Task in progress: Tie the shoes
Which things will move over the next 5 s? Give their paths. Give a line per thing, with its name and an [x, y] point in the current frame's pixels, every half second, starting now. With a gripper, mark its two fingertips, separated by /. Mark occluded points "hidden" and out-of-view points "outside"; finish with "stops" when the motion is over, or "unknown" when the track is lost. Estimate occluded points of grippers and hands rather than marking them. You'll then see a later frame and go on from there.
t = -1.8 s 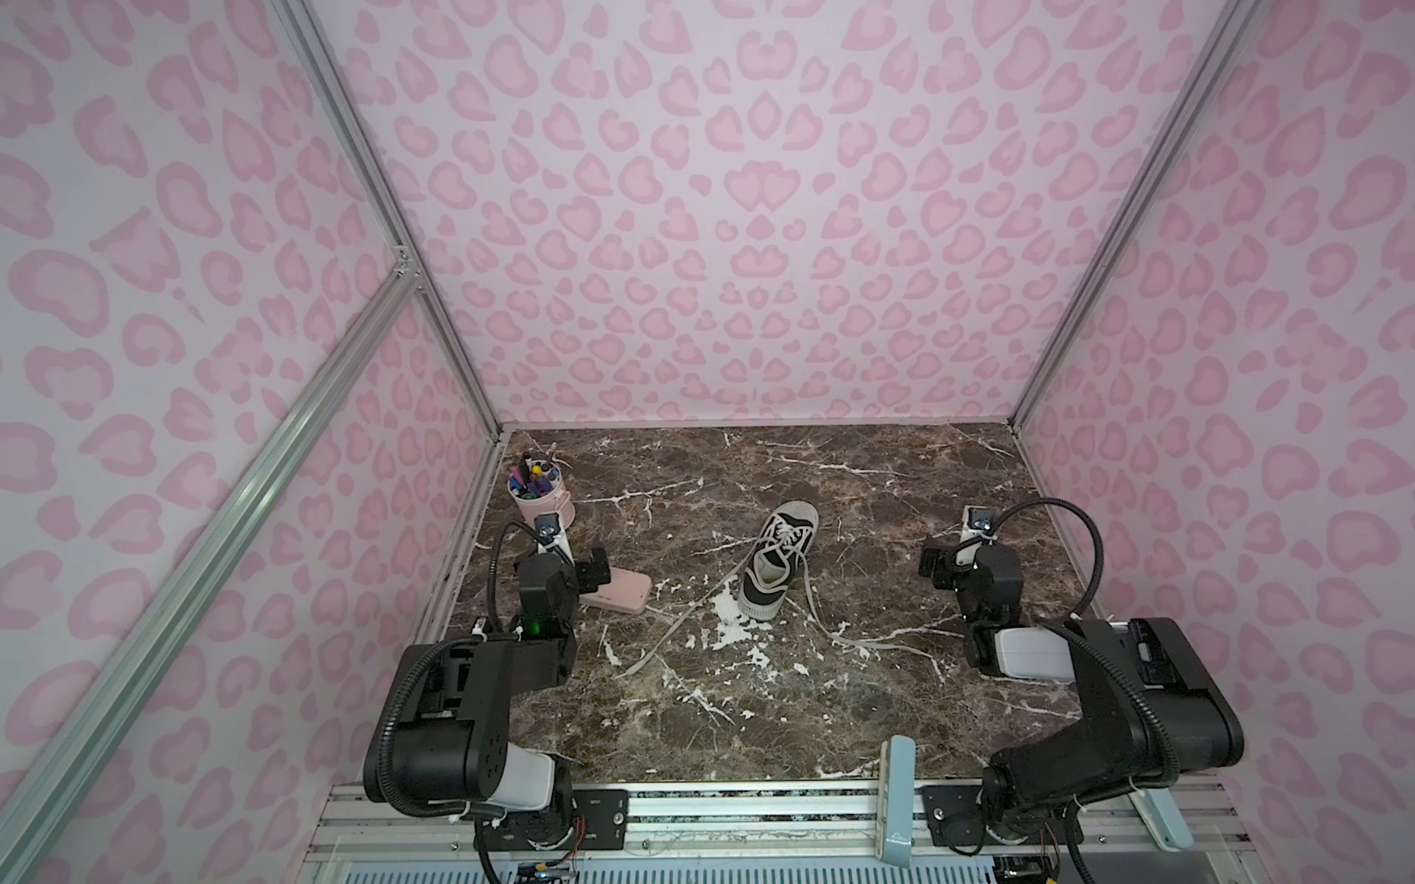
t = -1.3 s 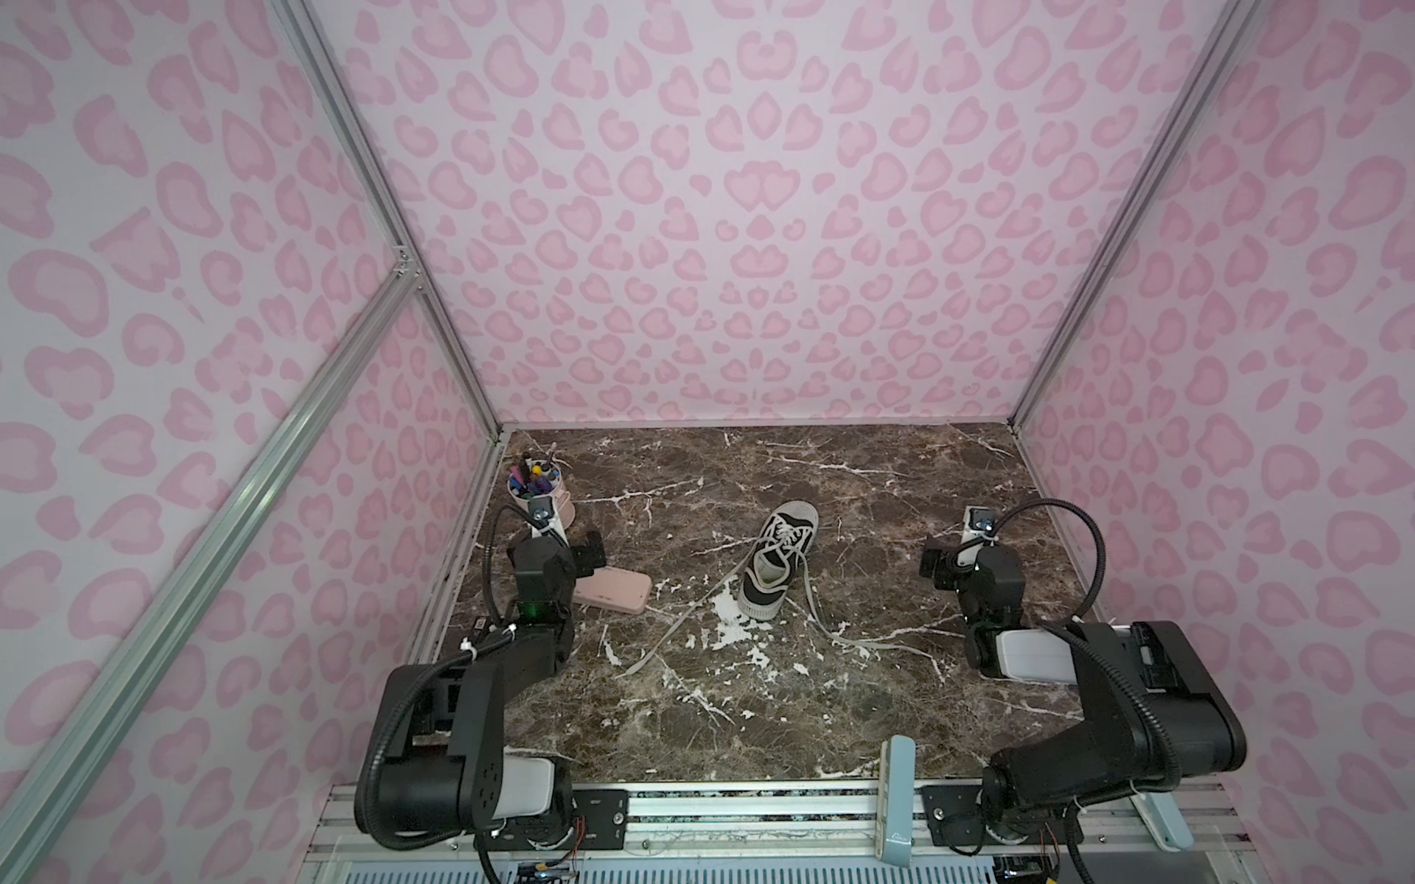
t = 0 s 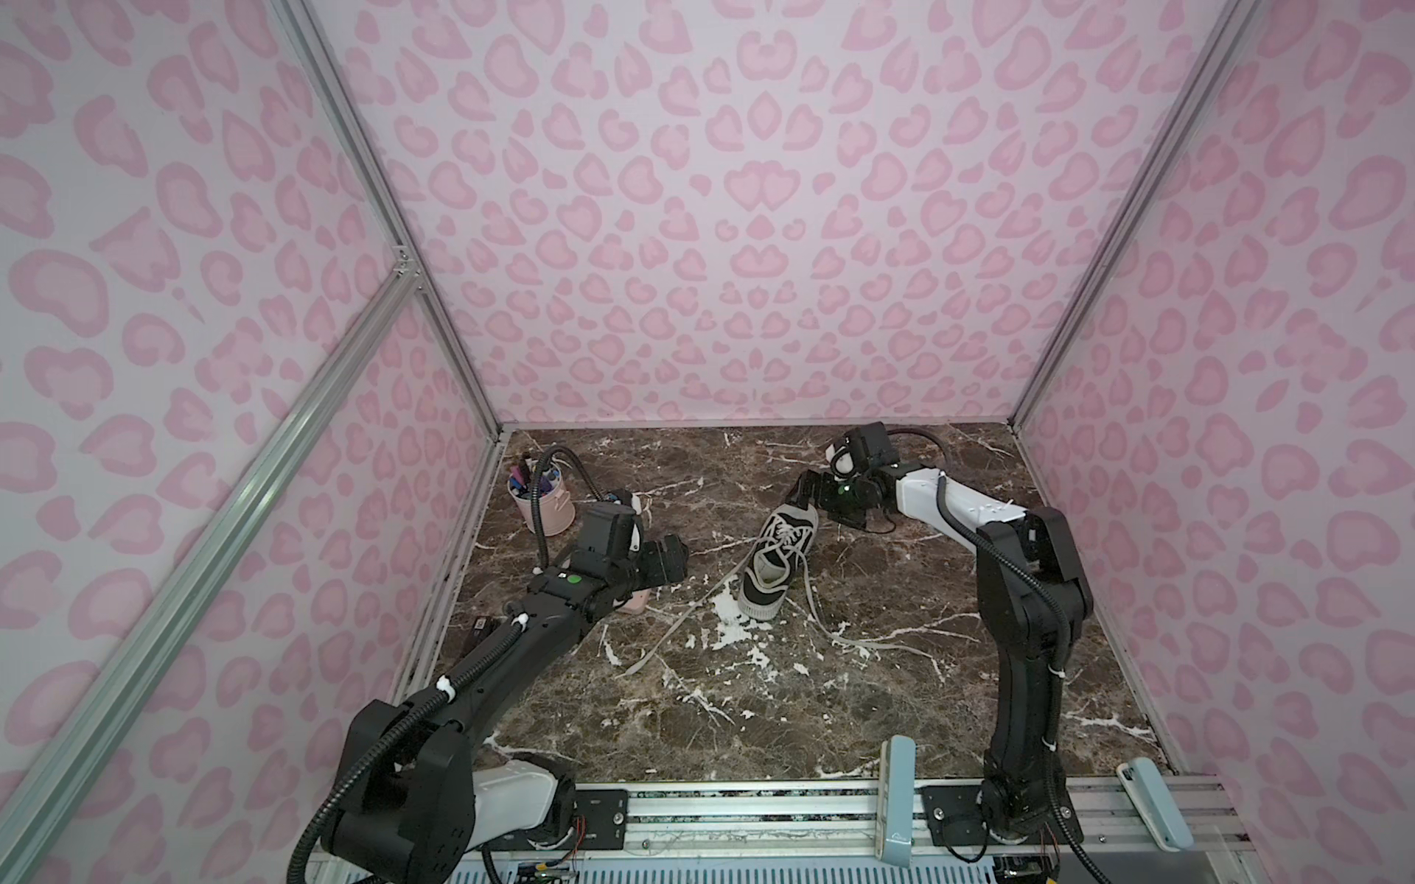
robot's left gripper: [637, 563]/[685, 552] [632, 574]/[680, 562] [606, 597]/[658, 580] [619, 632]/[666, 617] [622, 645]/[667, 631] [625, 648]/[669, 635] [628, 643]/[671, 630] [630, 641]/[671, 629] [633, 643]/[670, 634] [641, 638]/[675, 632] [646, 638]/[679, 634]
robot's right gripper: [786, 501]/[825, 515] [748, 507]/[785, 516] [806, 512]/[853, 524] [888, 619]/[931, 630] [892, 637]/[923, 645] [889, 645]/[911, 649] [890, 646]/[904, 649] [887, 641]/[889, 641] [884, 611]/[884, 611] [884, 592]/[884, 592] [884, 579]/[884, 579]

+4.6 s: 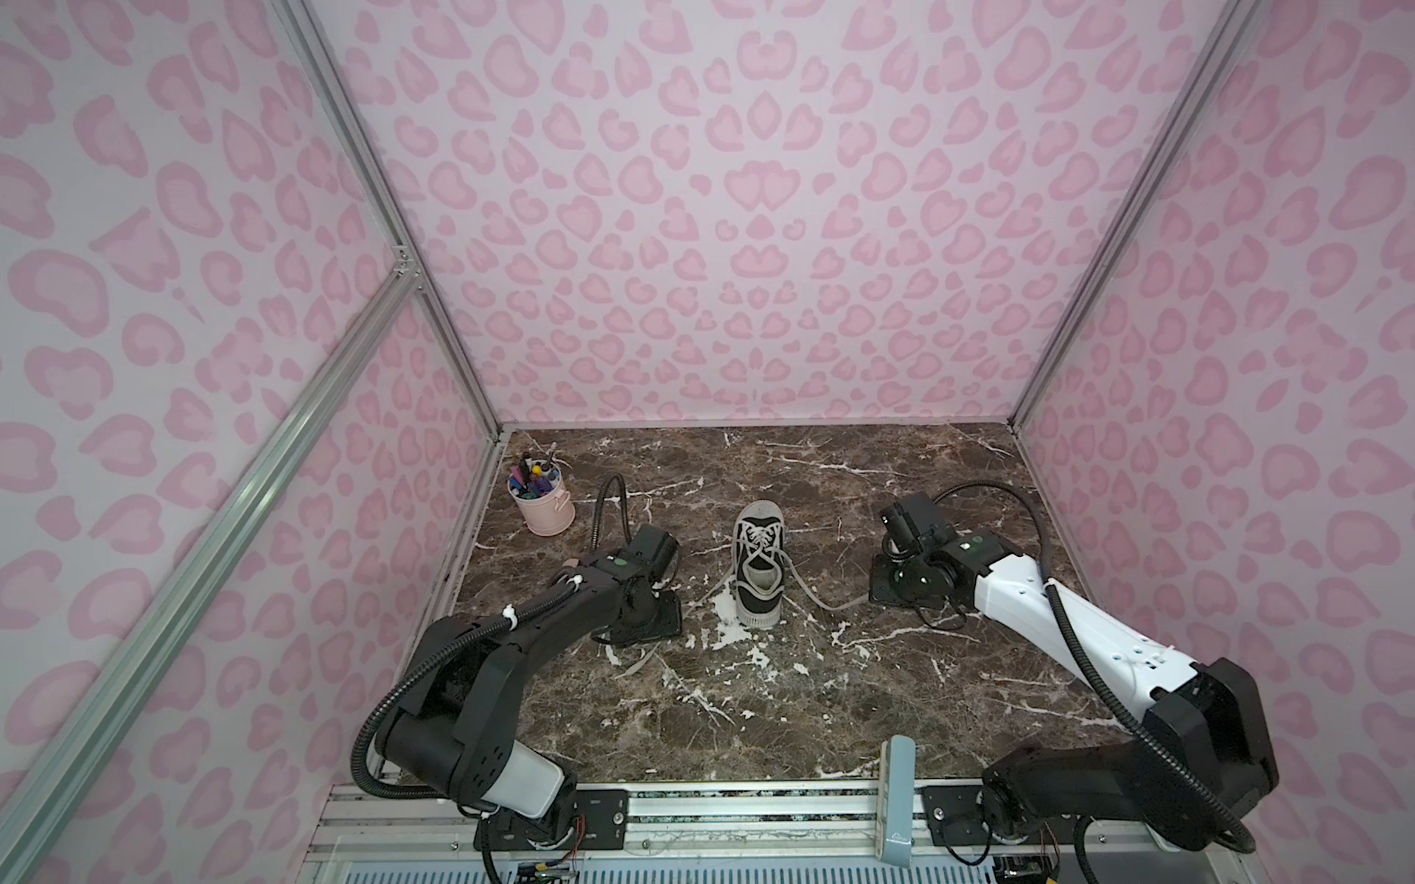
white shoelace: [758, 572] [758, 568] [758, 563] [758, 558] [758, 554] [757, 553] [749, 552] stops
robot's left gripper: [641, 638]/[675, 631] [647, 638]/[680, 634] [651, 634]/[683, 630] [655, 639]/[676, 636] [663, 636]/[667, 635] [649, 611]/[649, 611] [642, 593]/[642, 593] [640, 601]/[640, 601] [641, 606]/[641, 606] [642, 598]/[642, 598] [723, 519]/[723, 519]
robot's right gripper: [883, 590]/[883, 590] [884, 578]/[884, 578] [874, 552]/[874, 552] [866, 536]/[866, 536] [883, 528]/[883, 528] [907, 542]/[907, 542] [807, 513]/[807, 513] [715, 501]/[716, 501] [679, 525]/[681, 525] [682, 522]/[704, 519] [816, 516]/[841, 520]

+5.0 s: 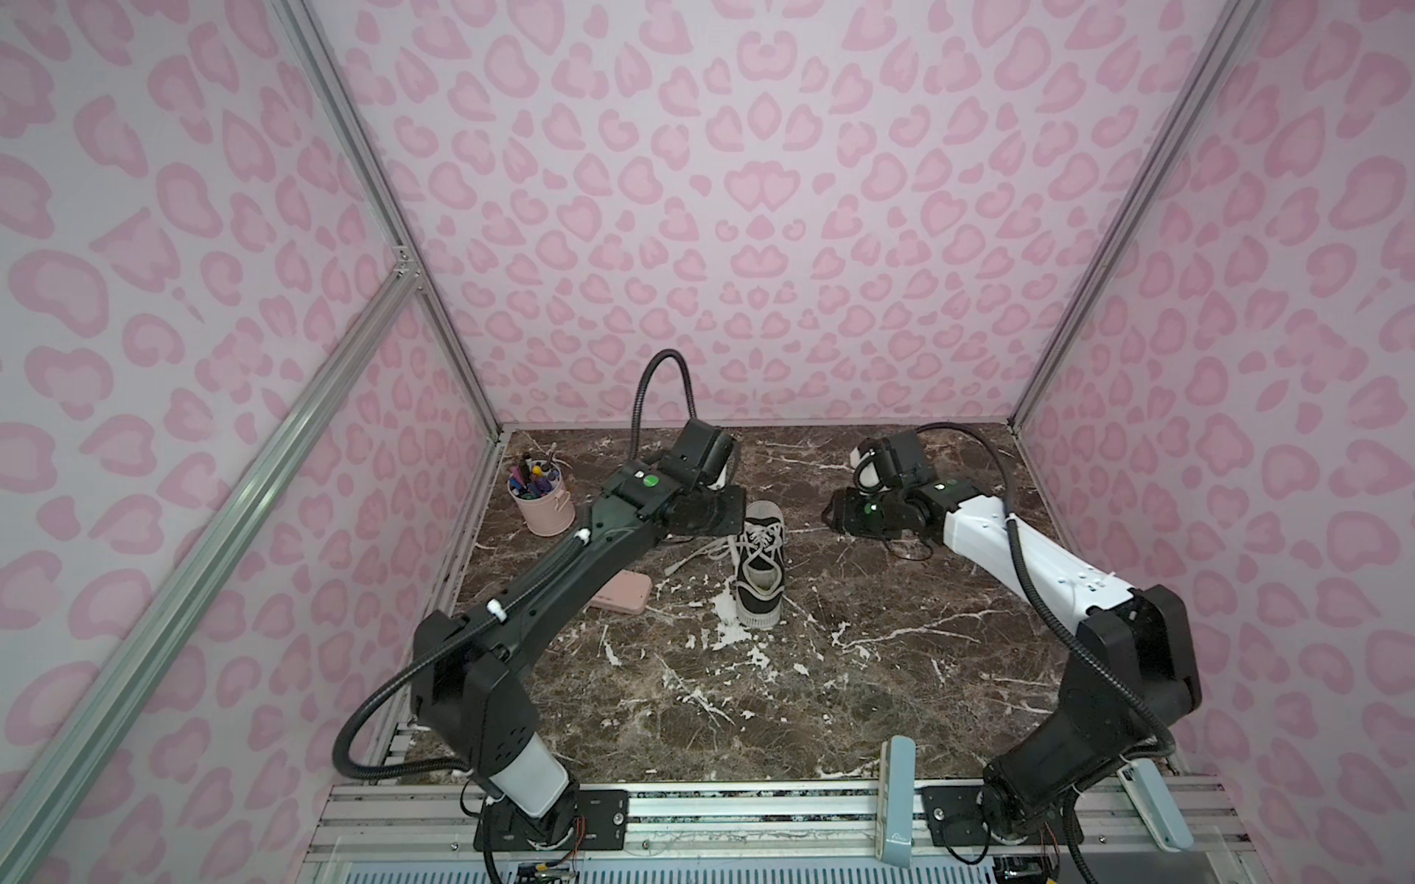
robot's left gripper: [733, 516]/[733, 516] [836, 529]/[836, 529] [834, 559]/[865, 568] [760, 552]/[789, 559] [745, 553]/[768, 555] [740, 553]/[758, 553] [749, 557]/[756, 556] [766, 540]/[767, 540] [778, 528]/[780, 528] [765, 522]/[776, 518] [759, 514]/[781, 505]
robot's right gripper: [825, 517]/[850, 521] [907, 529]/[933, 539] [914, 537]/[941, 547] [892, 556]/[918, 566] [888, 558]/[914, 567] [878, 561]/[905, 569] [862, 559]/[888, 567] [837, 560]/[860, 567] [828, 557]/[851, 566] [817, 561]/[839, 568] [794, 558]/[815, 564]

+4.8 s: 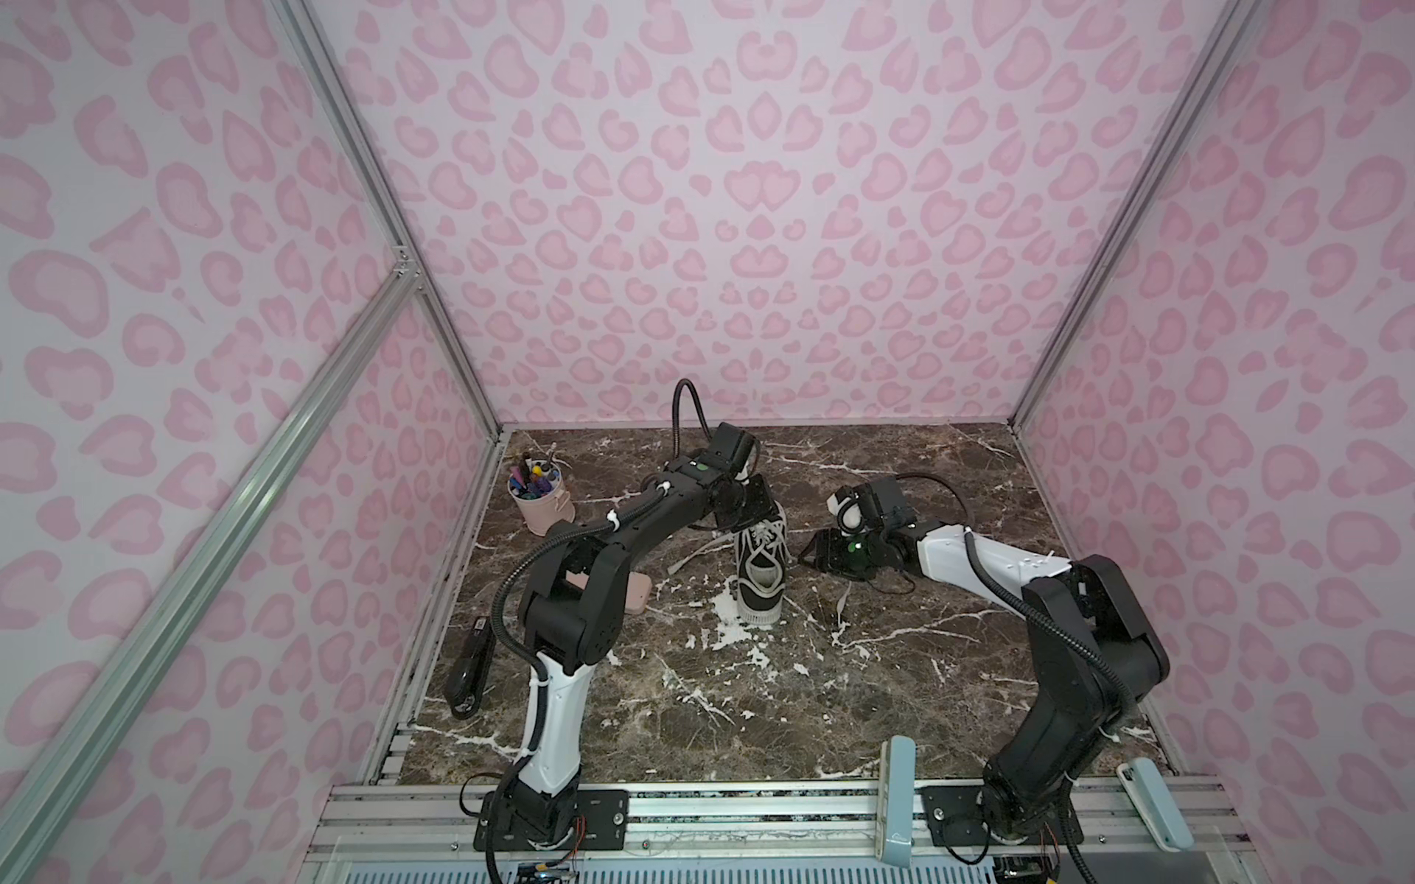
robot's left gripper: [760, 519]/[779, 511] [753, 512]/[777, 502] [755, 508]/[781, 498] [755, 513]/[781, 502] [754, 516]/[780, 504] [743, 506]/[769, 493] [724, 500]/[753, 490] [724, 519]/[754, 512] [726, 528]/[755, 523] stops
robot's right gripper: [800, 560]/[821, 566] [788, 547]/[809, 552] [793, 539]/[814, 546] [789, 541]/[810, 547] [775, 536]/[783, 540] [779, 533]/[786, 537] [790, 526]/[806, 532] [856, 586]/[872, 589] [843, 604]/[858, 606] [835, 606]/[848, 608] [840, 604]/[843, 604]

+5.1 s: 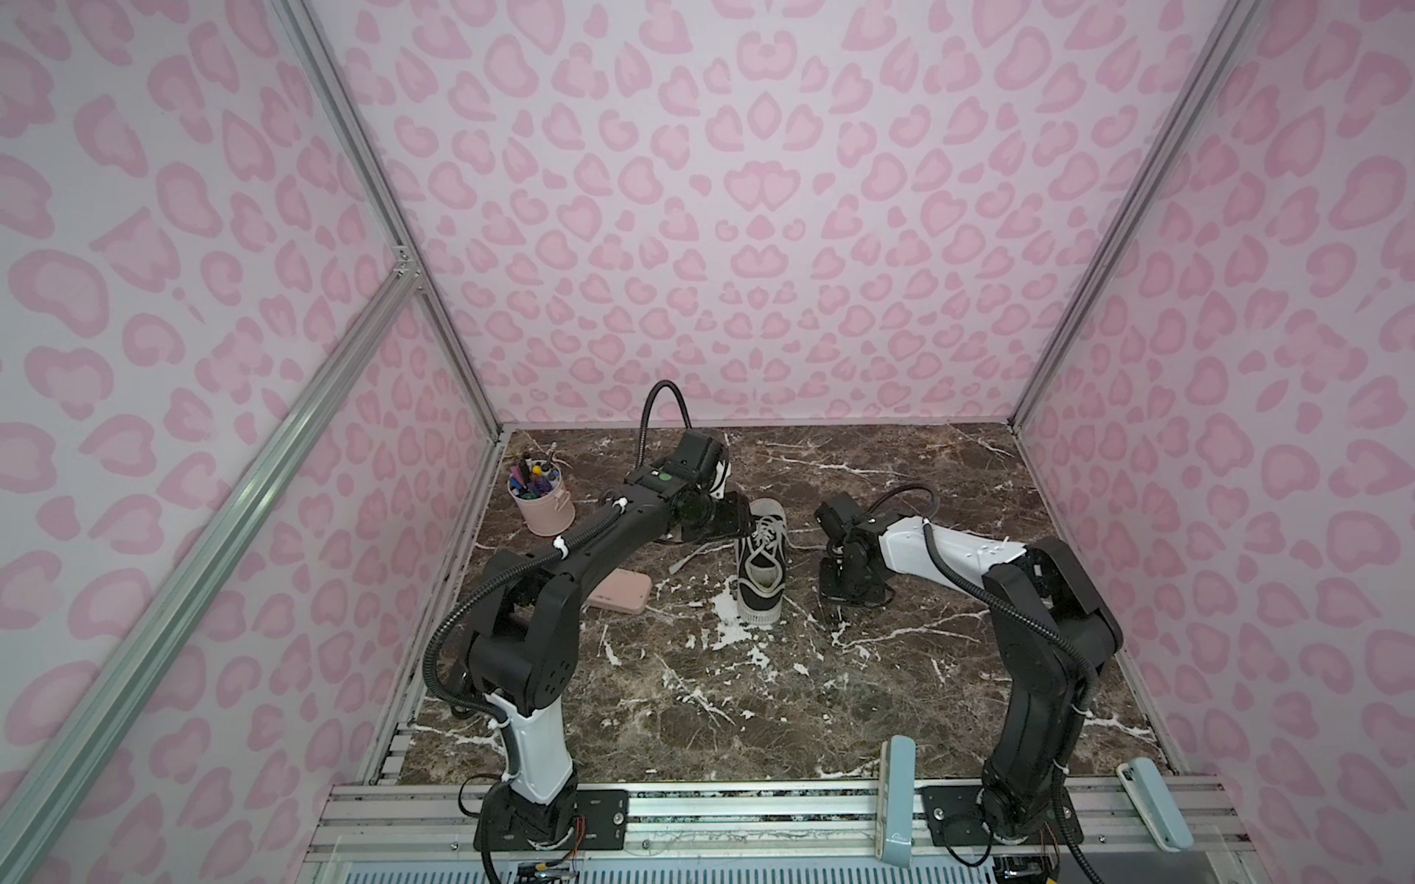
robot's left gripper: [728, 533]/[755, 528] [736, 535]/[760, 532] [751, 537]/[768, 535] [745, 529]/[761, 526] [747, 530]/[762, 527] [750, 533]/[763, 530] [752, 537]/[763, 534] [750, 538]/[761, 535] [753, 541]/[763, 538] stops
robot's right gripper: [837, 602]/[838, 602] [804, 563]/[804, 563] [790, 551]/[790, 551] [781, 545]/[781, 545] [772, 538]/[772, 538] stops

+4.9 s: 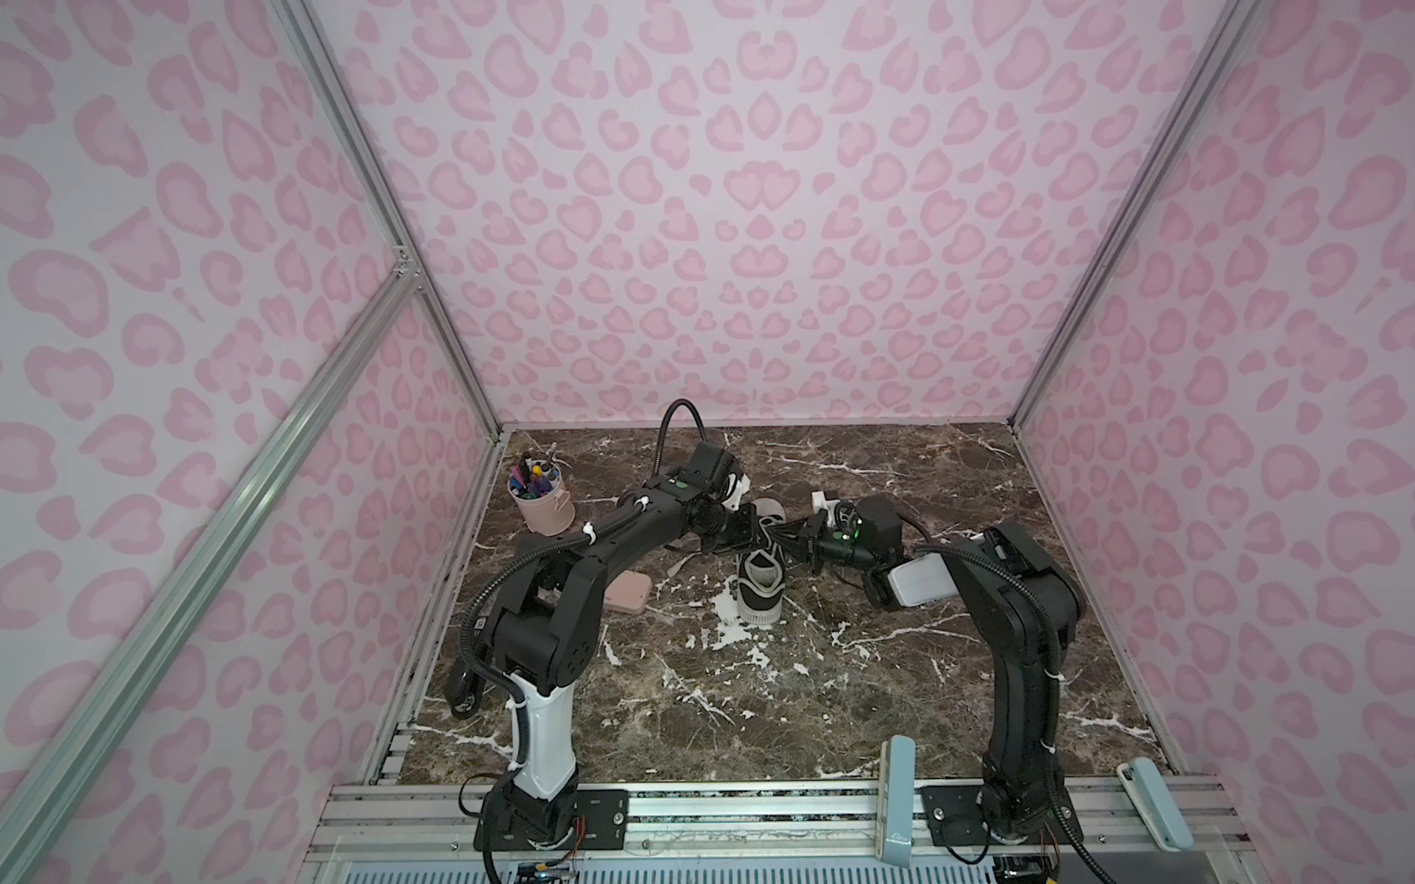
robot's left gripper: [758, 547]/[768, 545] [763, 548]/[771, 546] [765, 549]/[765, 549] [759, 549]/[760, 549] [757, 548]/[757, 548] [781, 504]/[781, 504] [797, 488]/[797, 488] [797, 490]/[797, 490] [758, 487]/[771, 483] [686, 544]/[708, 542] [685, 553]/[705, 553]
robot's right gripper: [766, 530]/[766, 530] [765, 532]/[765, 532] [764, 533]/[765, 537] [775, 530]/[776, 538] [782, 530]/[784, 540] [804, 527]/[816, 533] [787, 525]/[801, 526] [771, 507]/[778, 508] stops

